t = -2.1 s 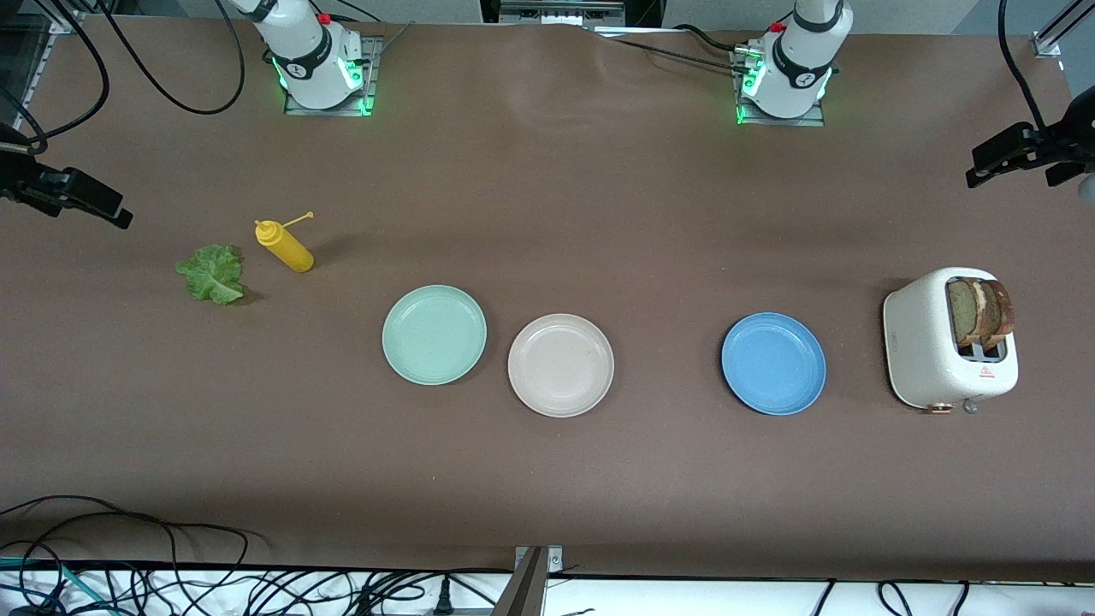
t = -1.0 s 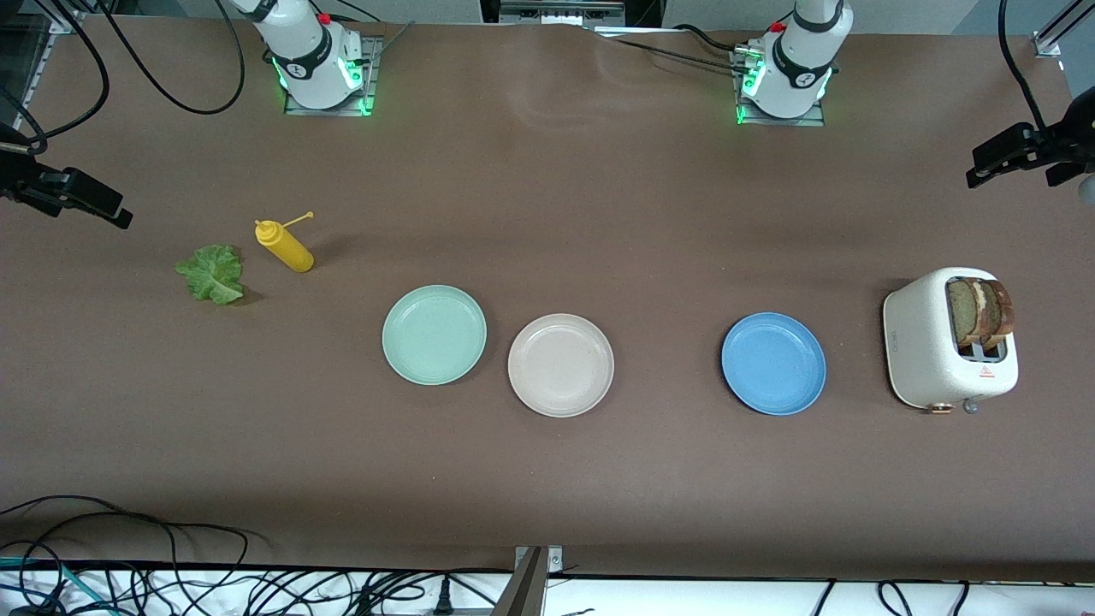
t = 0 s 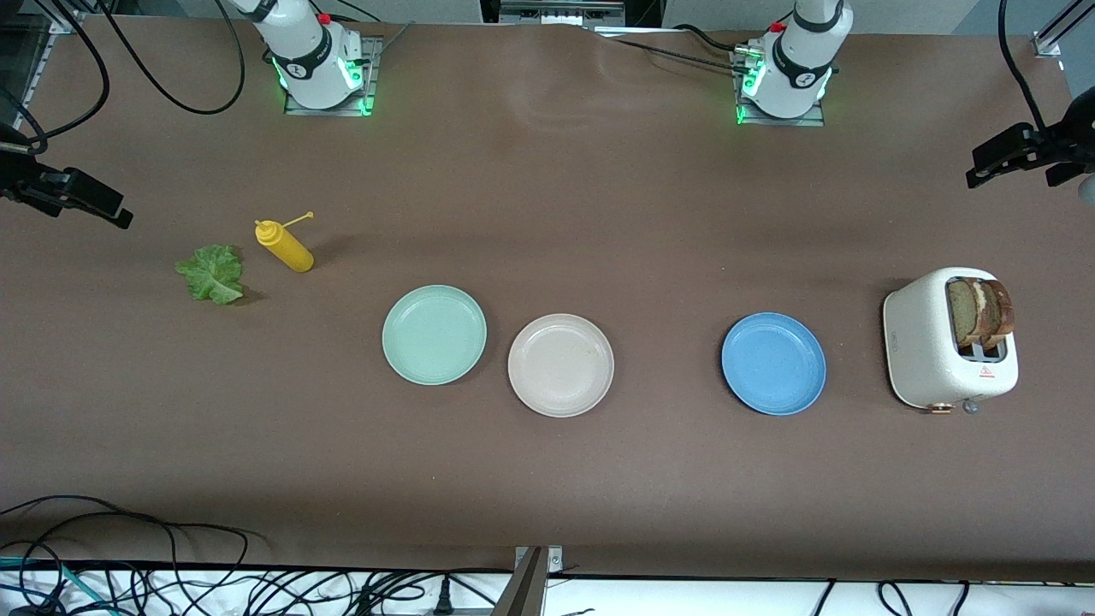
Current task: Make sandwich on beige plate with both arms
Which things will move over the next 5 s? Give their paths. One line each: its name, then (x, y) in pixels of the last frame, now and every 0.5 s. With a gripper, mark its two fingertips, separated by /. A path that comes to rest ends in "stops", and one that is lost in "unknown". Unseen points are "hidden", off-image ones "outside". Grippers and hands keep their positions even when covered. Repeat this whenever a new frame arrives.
robot's left gripper: (972, 180)/(1047, 178) (972, 180)/(1047, 178) (973, 180)/(1047, 178) (973, 180)/(1047, 178) (972, 180)/(1047, 178) (972, 180)/(1047, 178) (972, 180)/(1047, 178) (972, 180)/(1047, 178) (968, 180)/(1042, 179) (965, 179)/(1040, 178) (945, 198)/(1013, 196)

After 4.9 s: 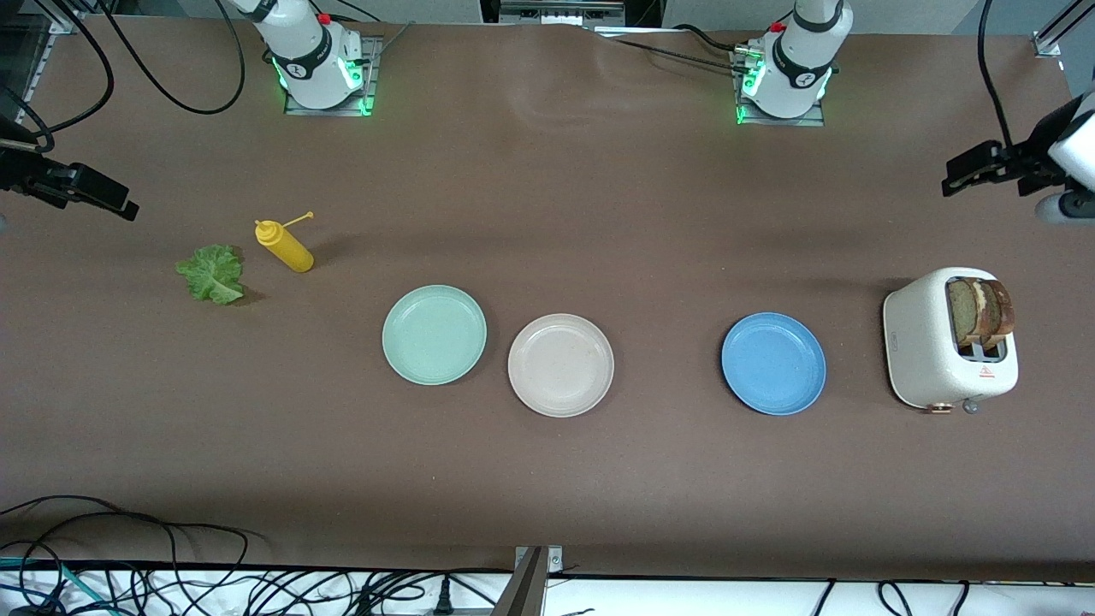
light brown bread slice: (968, 315) (968, 315) (968, 315) (968, 315) (968, 315) (968, 315) (968, 315) (968, 315) (972, 310) (977, 288) (871, 293)
robot's left gripper: (947, 188)/(1018, 188) (965, 235)/(1028, 236) (935, 269)/(991, 270) (932, 274)/(987, 274) (937, 284)/(990, 284) (944, 286)/(995, 287) (953, 291)/(991, 293) (964, 293)/(977, 293) (979, 289)/(984, 290) (995, 254)/(1001, 255) (889, 263)/(893, 264)

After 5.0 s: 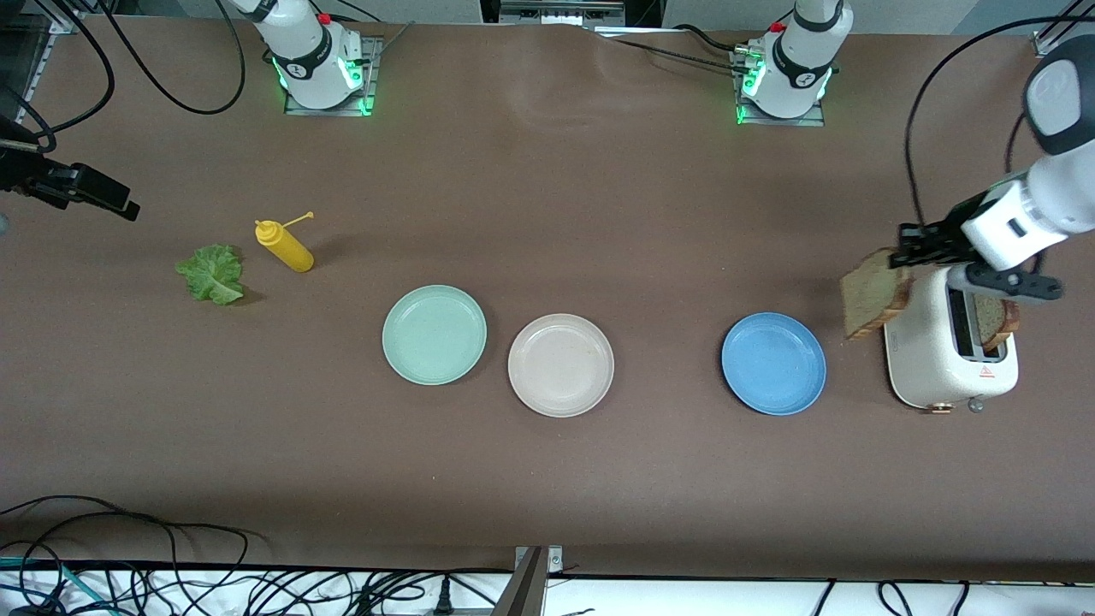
light brown bread slice: (874, 293) (710, 300) (598, 324) (563, 349) (556, 357) (555, 362) (564, 372) stops
robot's left gripper: (892, 263)/(896, 264) (734, 276)/(737, 276) (614, 301)/(617, 302) (575, 332)/(578, 333) (565, 341)/(568, 341) (567, 343)/(570, 343) (578, 355)/(585, 354) (588, 368)/(618, 365) (627, 378)/(664, 376) (801, 357)/(844, 356) (931, 239)/(992, 239)
robot's right gripper: (69, 203)/(132, 214) (71, 205)/(134, 215) (71, 205)/(134, 216) (70, 206)/(133, 215) (70, 206)/(133, 215) (70, 206)/(133, 215) (70, 206)/(133, 215) (70, 206)/(133, 215) (69, 205)/(132, 215) (72, 215)/(137, 225) (86, 236)/(147, 244)

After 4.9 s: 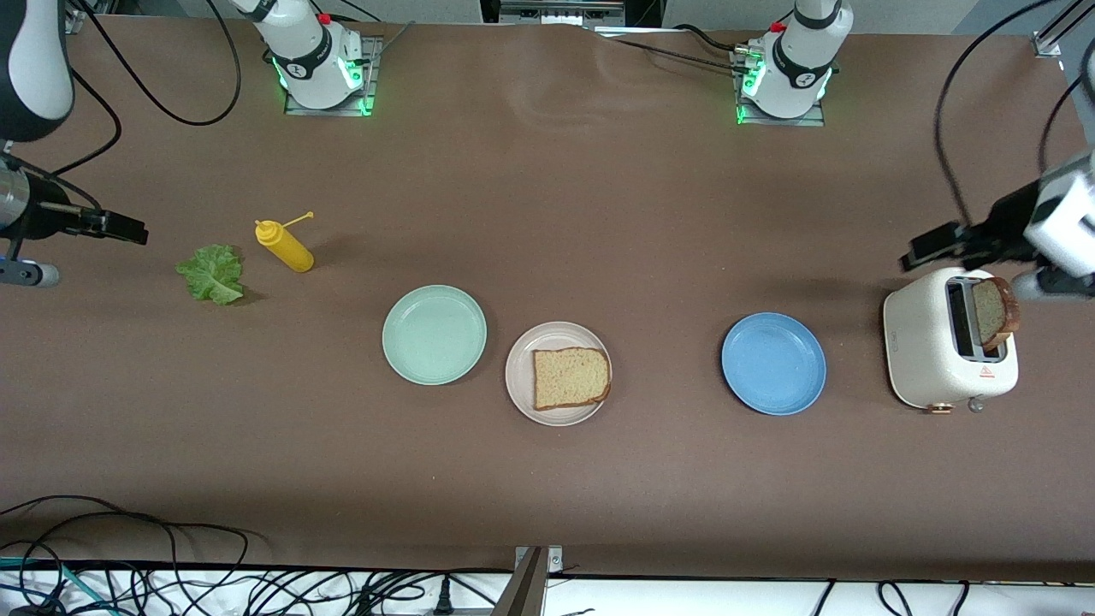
green lettuce leaf: (212, 274) (212, 274) (212, 274) (212, 274) (213, 273) (213, 271) (203, 273) (175, 277) (209, 280) (328, 298) (485, 307)
robot's left gripper: (902, 266)/(958, 267) (980, 150)/(1055, 146) (988, 136)/(1063, 130) (987, 139)/(1061, 133) (1003, 145)/(1076, 137) (1009, 154)/(1082, 144) stops
robot's right gripper: (79, 229)/(142, 238) (119, 253)/(173, 261) (155, 256)/(202, 258) (170, 265)/(216, 263) (177, 269)/(221, 266) (194, 269)/(214, 268) (200, 270)/(206, 270) (159, 272)/(164, 272) (166, 272)/(171, 271) (301, 294)/(306, 291) (472, 310)/(477, 306)

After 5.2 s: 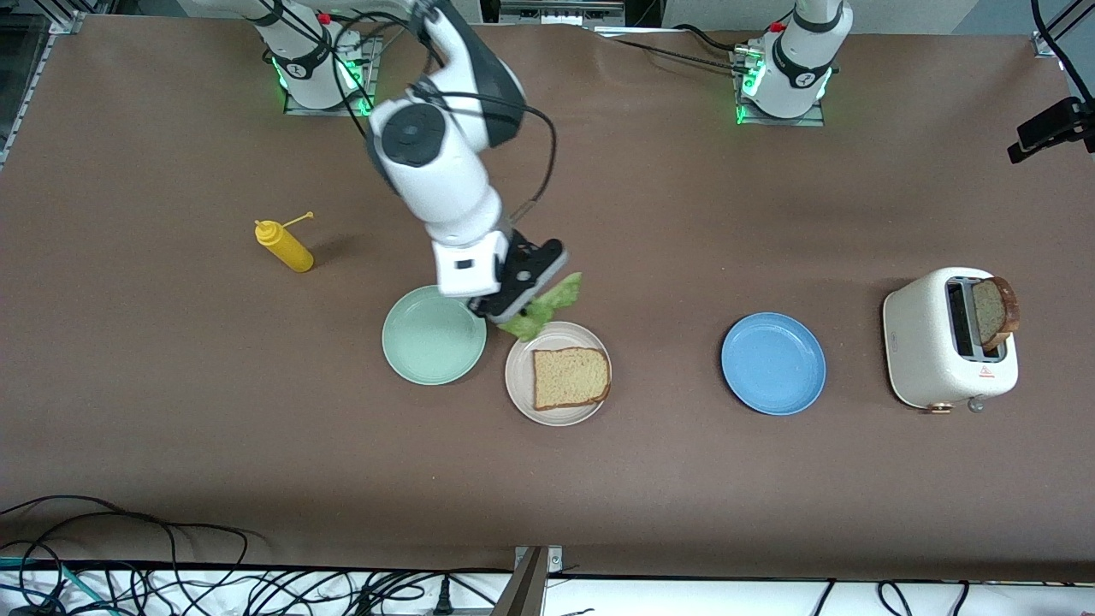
green lettuce leaf: (541, 306) (580, 337) (573, 341) (573, 357) (574, 376) (575, 390) stops
robot's right gripper: (519, 312)/(523, 308) (569, 342)/(571, 338) (564, 346)/(566, 342) (561, 361)/(563, 358) (558, 373)/(571, 347) (545, 384)/(565, 346) (510, 377)/(537, 334) (351, 342)/(401, 308) (249, 287)/(307, 265) (191, 255)/(248, 239) (150, 260)/(195, 237)

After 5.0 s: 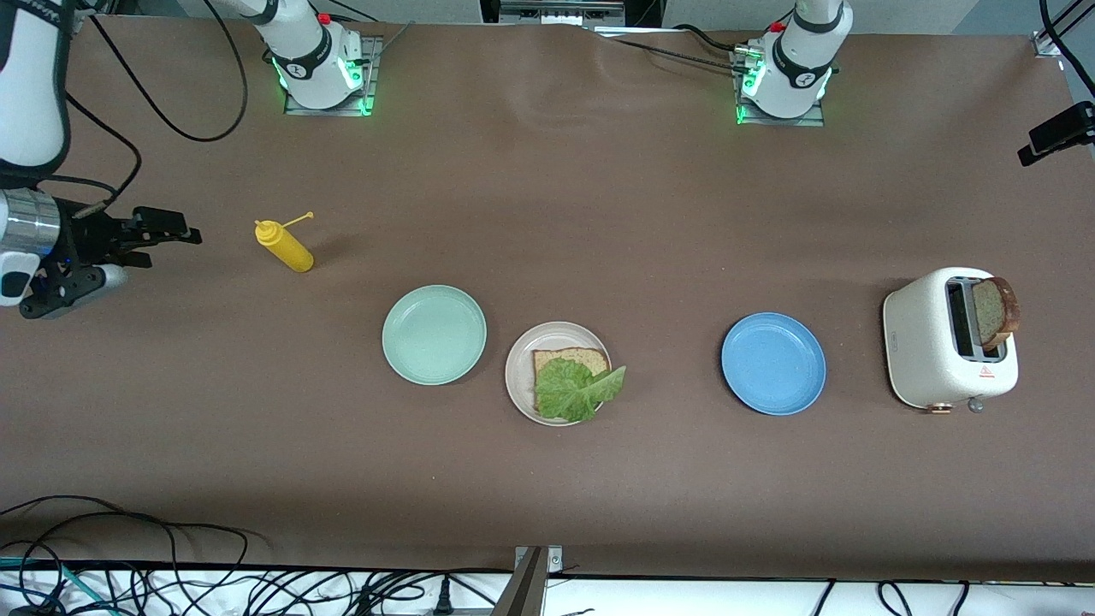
yellow mustard bottle: (284, 245) (284, 245) (284, 245) (284, 245) (284, 245) (284, 245) (288, 245) (319, 269) (356, 298) (401, 317) (446, 328)
robot's right gripper: (150, 260)/(196, 237) (176, 264)/(204, 225) (195, 261)/(212, 216) (231, 264)/(242, 219) (262, 269)/(269, 225) (271, 268)/(277, 224) (296, 262)/(299, 230) (319, 277)/(319, 262) (362, 308)/(362, 302) (418, 324)/(419, 318) (454, 336)/(455, 332)

